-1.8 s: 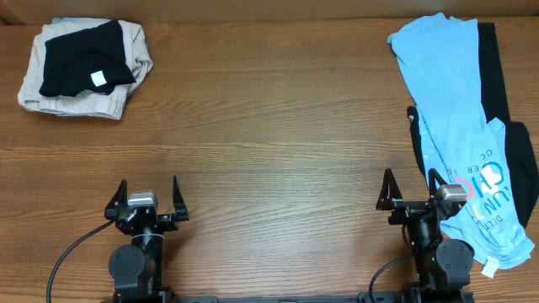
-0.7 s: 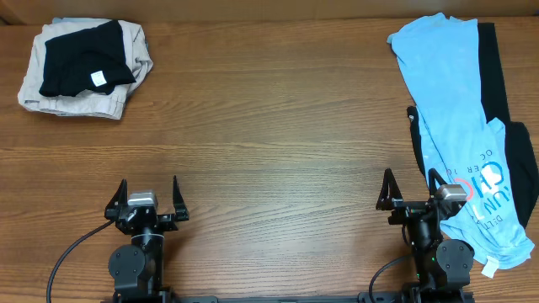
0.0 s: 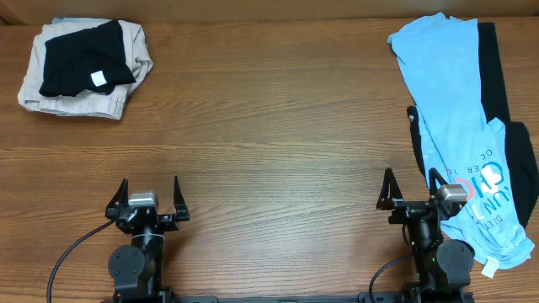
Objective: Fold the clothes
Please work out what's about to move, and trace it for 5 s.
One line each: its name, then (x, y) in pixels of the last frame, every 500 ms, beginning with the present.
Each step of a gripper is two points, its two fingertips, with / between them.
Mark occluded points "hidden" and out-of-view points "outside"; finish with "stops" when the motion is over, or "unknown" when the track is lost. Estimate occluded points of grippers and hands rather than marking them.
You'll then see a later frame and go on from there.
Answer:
light blue printed T-shirt: (460, 138) (460, 138) (460, 138) (460, 138) (460, 138) (460, 138) (460, 138) (455, 126) (443, 112) (391, 108) (296, 163)
robot's left gripper: (128, 180)/(175, 177) (114, 173)/(165, 169) (107, 151)/(161, 148) (126, 144)/(173, 139) (156, 149)/(195, 143) (160, 144)/(196, 139) (162, 144)/(195, 139) (175, 138)/(184, 137) (157, 90)/(176, 89) (138, 72)/(169, 71) (124, 80)/(162, 78)
robot's right gripper: (389, 170)/(431, 170) (412, 162)/(459, 166) (437, 139)/(492, 149) (403, 114)/(452, 120) (448, 157)/(480, 189) (436, 189)/(457, 218) (441, 203)/(450, 216) (439, 205)/(439, 205) (451, 139)/(451, 139) (311, 144)/(312, 144) (279, 169)/(308, 162)

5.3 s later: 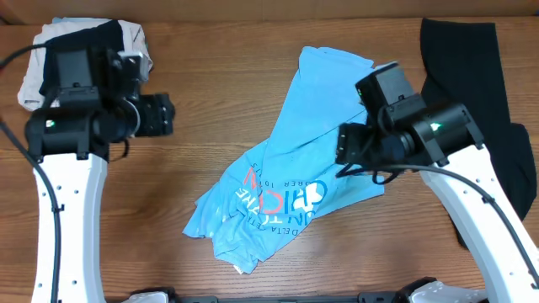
light blue printed T-shirt: (296, 163) (296, 163) (296, 163) (296, 163) (295, 162) (291, 157) (281, 122) (273, 109) (286, 167) (300, 164) (297, 149)
robot's left gripper: (142, 114)/(174, 112) (169, 174)/(196, 168) (183, 212)/(205, 206) (194, 212)/(198, 211) (194, 198)/(194, 198) (186, 143)/(186, 143) (152, 79)/(152, 79) (86, 25)/(86, 25) (4, 92)/(4, 92) (109, 32)/(109, 32) (160, 26)/(187, 21)
robot's right gripper: (339, 153)/(372, 158) (348, 185)/(375, 195) (353, 185)/(380, 195) (356, 183)/(383, 194) (355, 186)/(380, 196) (363, 196)/(369, 198) (390, 172)/(390, 172) (490, 109)/(490, 109) outside (450, 68)/(450, 68) (375, 40)/(399, 47)

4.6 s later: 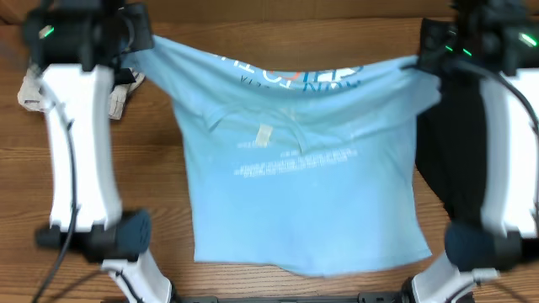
light blue printed T-shirt: (297, 156) (297, 147) (297, 138) (295, 136) (294, 135) (329, 137) (348, 140) stops
robot's left gripper: (131, 30)/(131, 30) (164, 34)/(202, 28) (163, 44)/(205, 39) (157, 31)/(203, 38) (158, 28)/(203, 40) (195, 36)/(234, 55) (241, 77)/(267, 101) (320, 90)/(330, 117) (352, 93)/(363, 120) (365, 106)/(375, 130) (363, 119)/(365, 121)
robot's right gripper: (427, 59)/(427, 59) (364, 43)/(400, 54) (351, 97)/(391, 107) (301, 161)/(339, 162) (312, 178)/(349, 183) (376, 161)/(406, 184) (410, 149)/(436, 178) (409, 127)/(439, 152) (414, 129)/(444, 154) (423, 129)/(452, 155) (423, 129)/(452, 155)

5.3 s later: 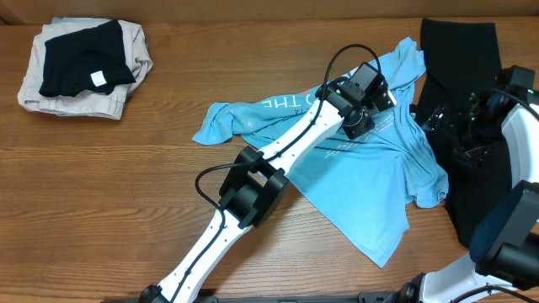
light blue printed T-shirt: (350, 141) (347, 140) (332, 140) (315, 137) (309, 133) stops
robot's left gripper: (359, 116)/(360, 118) (352, 105)/(352, 106) (274, 33)/(275, 33) (181, 32)/(182, 32) (121, 15)/(168, 21) (57, 38)/(129, 39) (138, 113)/(184, 113) (178, 147)/(209, 154) (185, 134)/(212, 143) (191, 144)/(209, 151) (187, 157)/(187, 157)
robot's right gripper: (423, 128)/(452, 154) (423, 128)/(452, 154) (422, 127)/(451, 153) (388, 123)/(421, 143) (383, 129)/(418, 148) (408, 152)/(448, 175) (378, 183)/(411, 206) (357, 187)/(390, 205) stops

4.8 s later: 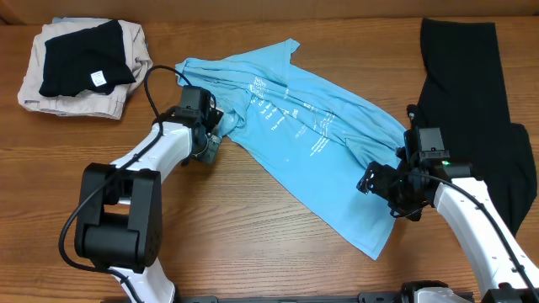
light blue printed T-shirt: (309, 133) (304, 132) (303, 132) (303, 132) (303, 132) (303, 132) (300, 127) (298, 112) (295, 90) (283, 82) (272, 75)
robot's left gripper: (199, 149)/(199, 149) (161, 111)/(161, 111) (168, 95)/(168, 95) (168, 93)/(168, 93) (168, 93)/(168, 93) (167, 89)/(167, 88) (167, 80)/(167, 80) (98, 33)/(98, 33) outside outside outside
robot's right gripper: (358, 187)/(392, 205) (360, 199)/(393, 218) (359, 213)/(390, 233) (348, 239)/(376, 259) (357, 241)/(379, 258) (356, 245)/(376, 262) (363, 251)/(363, 251) (383, 162)/(383, 162) outside outside outside

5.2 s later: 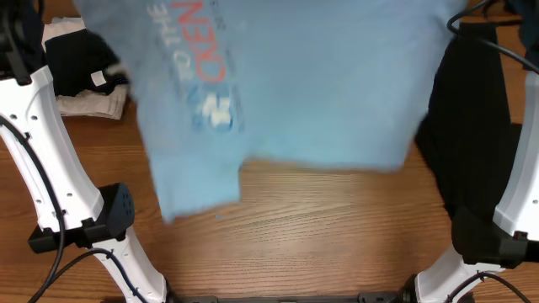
light blue printed T-shirt: (268, 72) (253, 32) (248, 22) (258, 55) (267, 88) (278, 51) (275, 17) (275, 29) (279, 61) (281, 100) (283, 139)
robot's left gripper: outside outside outside outside outside outside outside outside (74, 31)/(74, 31) (95, 107)/(95, 107) (123, 157)/(123, 157)
robot's right gripper: outside outside outside outside outside outside outside outside (481, 27)/(481, 27) (468, 103)/(468, 103) (425, 210)/(425, 210)

